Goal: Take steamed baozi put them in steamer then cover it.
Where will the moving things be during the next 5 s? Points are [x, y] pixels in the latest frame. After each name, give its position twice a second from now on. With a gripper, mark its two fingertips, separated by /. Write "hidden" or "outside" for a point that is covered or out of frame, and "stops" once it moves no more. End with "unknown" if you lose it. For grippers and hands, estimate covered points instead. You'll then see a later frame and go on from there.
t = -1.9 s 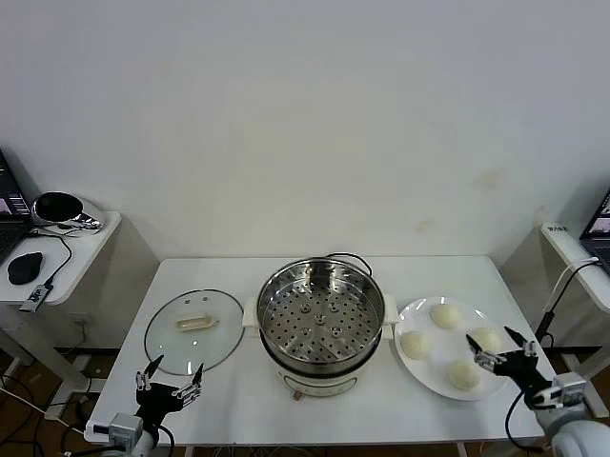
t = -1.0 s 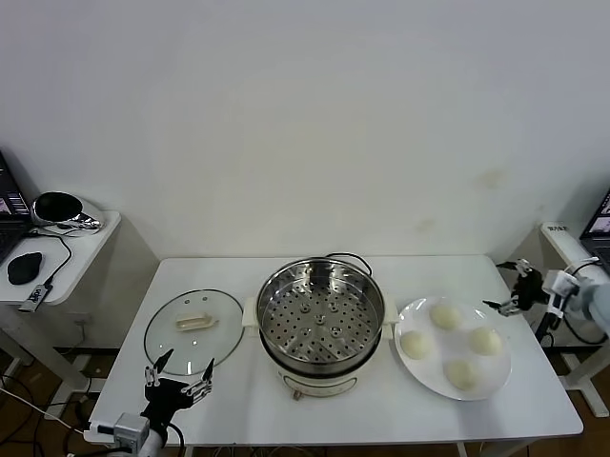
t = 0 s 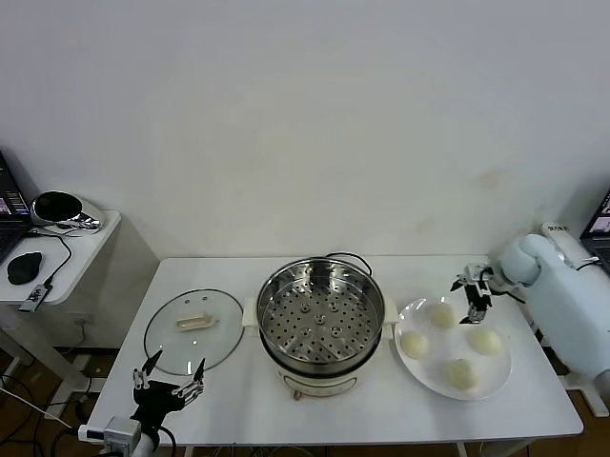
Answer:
white steamed baozi: [445, 316] [445, 316] [444, 312] [443, 307] [426, 274] [389, 253] [345, 254] [317, 263] [313, 276] [311, 284] [311, 286]
robot's left gripper: [163, 348]/[206, 357] [163, 354]/[204, 362] [164, 358]/[205, 365] [165, 359]/[206, 367] [165, 362]/[206, 369] [158, 367]/[199, 373] [152, 375]/[194, 379] [153, 376]/[195, 380] stops
robot's right gripper: [446, 295]/[454, 325] [441, 299]/[448, 329] [443, 302]/[449, 327] [444, 296]/[448, 317] [416, 244]/[421, 267] [351, 221]/[364, 243] [308, 245]/[332, 258] [304, 265]/[329, 271] [297, 280]/[321, 286] [293, 282]/[326, 290] [295, 257]/[328, 275]

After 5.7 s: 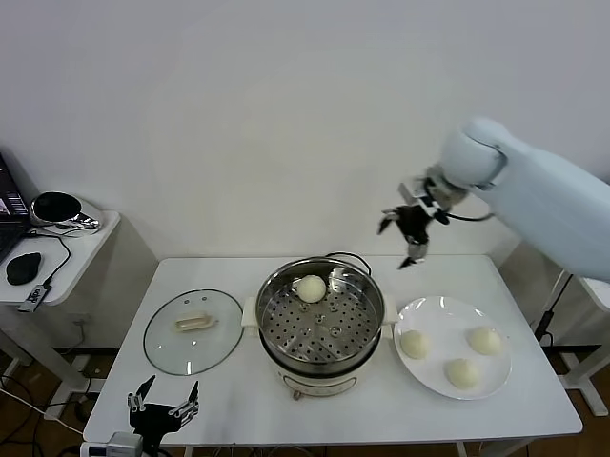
white steamed baozi: [415, 345] [415, 345] [415, 345] [415, 345] [415, 345] [415, 344] [418, 334] [429, 298] [377, 280] [336, 292] [302, 311]
robot's left gripper: [158, 373]/[201, 379] [158, 378]/[201, 384] [157, 382]/[200, 387] [159, 383]/[201, 389] [159, 385]/[201, 391] [161, 387]/[203, 393] [163, 385]/[205, 391] [160, 375]/[203, 382] [151, 368]/[195, 374] [151, 361]/[195, 367] [155, 360]/[198, 365]
robot's right gripper: [405, 248]/[419, 284] [428, 291]/[438, 326] [420, 313]/[429, 347] [413, 323]/[420, 356] [411, 327]/[417, 360] [416, 332]/[421, 357] [426, 323]/[429, 343] [428, 279]/[433, 300] [359, 269]/[365, 290] [308, 286]/[314, 306] [289, 307]/[296, 327]

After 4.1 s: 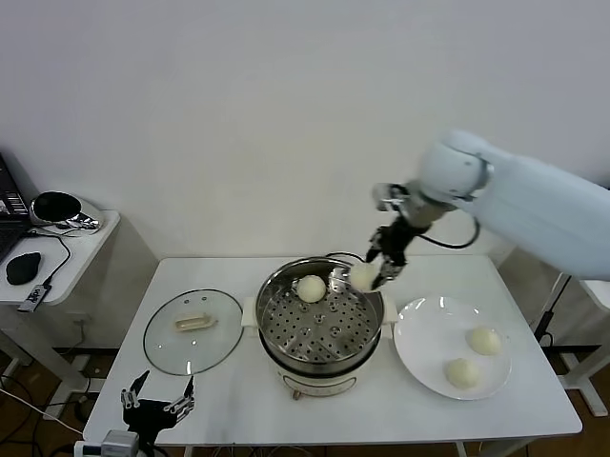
white steamed baozi: [364, 277] [329, 296] [295, 315] [288, 320] stops
white steamed baozi: [463, 373] [463, 373] [463, 373] [463, 373] [463, 373] [463, 373] [463, 373] [463, 373] [459, 362] [449, 333] [430, 308]
robot's left gripper: [151, 366]/[195, 372] [151, 360]/[195, 366] [155, 360]/[199, 365] [158, 360]/[202, 365] [160, 360]/[203, 366] [165, 366]/[208, 373] [166, 376]/[209, 383] [167, 380]/[209, 388] [167, 382]/[209, 390] [169, 381]/[210, 388] [160, 377]/[202, 384]
robot's right gripper: [345, 271]/[351, 292] [303, 292]/[309, 312] [287, 309]/[294, 328] [289, 296]/[298, 329] [354, 270]/[366, 305] [433, 302]/[448, 338] [457, 341]/[473, 376] [456, 353]/[470, 387] [456, 359]/[467, 387] [458, 345]/[464, 360] [407, 274]/[414, 289]

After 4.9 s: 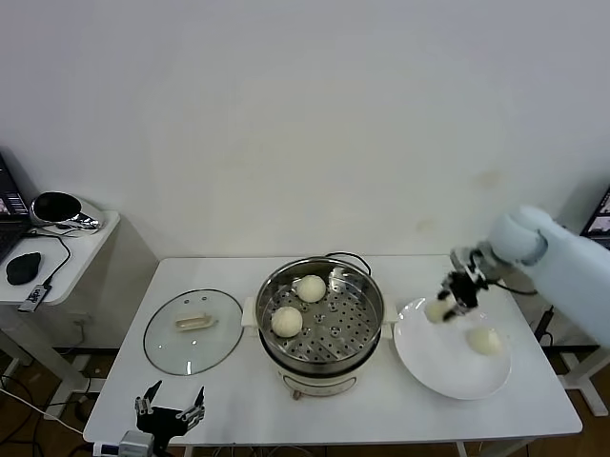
white steamed baozi: [440, 309] [391, 305] [342, 300] [327, 319] [321, 344] stops
robot's left gripper: [162, 377]/[204, 384] [153, 376]/[197, 382] [152, 372]/[196, 377] [154, 369]/[199, 374] [157, 367]/[201, 371] [159, 366]/[203, 371] [164, 360]/[208, 366] [167, 363]/[211, 370] [166, 364]/[210, 371] [167, 365]/[210, 372] [170, 368]/[212, 375]
robot's right gripper: [421, 287]/[427, 302] [346, 269]/[360, 281] [321, 298]/[339, 301] [309, 334]/[328, 335] [307, 351]/[330, 352] [307, 331]/[348, 338] [389, 278]/[414, 311] [454, 288]/[465, 322] [472, 309]/[482, 341] [477, 323]/[489, 354] [479, 325]/[489, 356]

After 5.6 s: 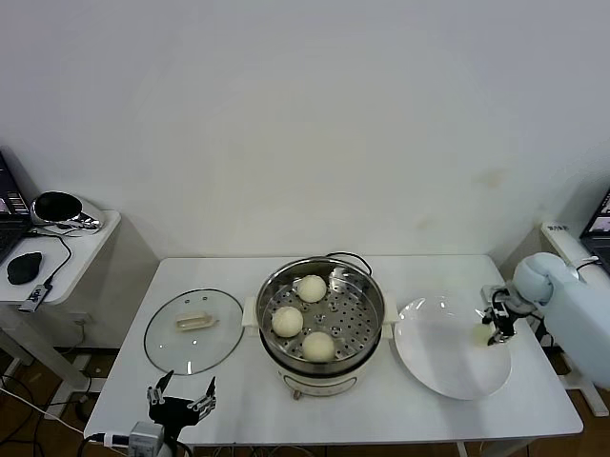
white steamed baozi: [485, 333] [460, 292] [409, 293] [364, 295] [347, 303] [346, 306] stops
robot's left gripper: [175, 367]/[216, 374] [170, 357]/[212, 363] [159, 344]/[203, 350] [156, 340]/[201, 346] [156, 342]/[200, 347] [159, 344]/[203, 349] [160, 344]/[204, 349] [161, 339]/[204, 342] [156, 334]/[199, 337] [155, 323]/[198, 330] [157, 308]/[190, 326]
robot's right gripper: [482, 323]/[487, 340] [452, 283]/[456, 300] [392, 266]/[397, 284] [363, 294]/[368, 312] [346, 297]/[350, 315] [346, 300]/[350, 320] [352, 281]/[358, 313] [369, 226]/[365, 262] [419, 192]/[393, 219] [467, 249]/[433, 255] [488, 291]/[453, 290]

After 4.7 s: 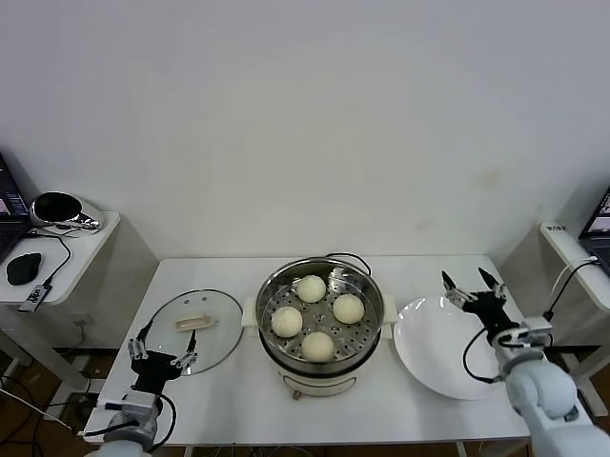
glass lid with cream handle: [194, 332] [194, 332] [194, 332] [194, 332] [194, 332] [194, 332] [194, 332] [191, 330] [179, 323] [166, 316] [189, 306]
robot's left gripper: [155, 317]/[197, 327] [165, 303]/[190, 322] [186, 302]/[196, 323] [183, 299]/[189, 321] [181, 295]/[188, 317] [181, 286]/[188, 308] [180, 289]/[187, 307] [183, 298]/[185, 302] [168, 299]/[169, 301] [146, 280]/[147, 283] [162, 261]/[164, 263]
robot's right gripper: [480, 271]/[445, 272] [490, 297]/[455, 295] [492, 309]/[456, 306] [491, 317]/[455, 313] [493, 324]/[457, 320] [494, 328]/[458, 324] [497, 329]/[461, 325] [501, 329]/[465, 325] [502, 323]/[465, 318] [488, 319]/[452, 314] [474, 321]/[439, 317]

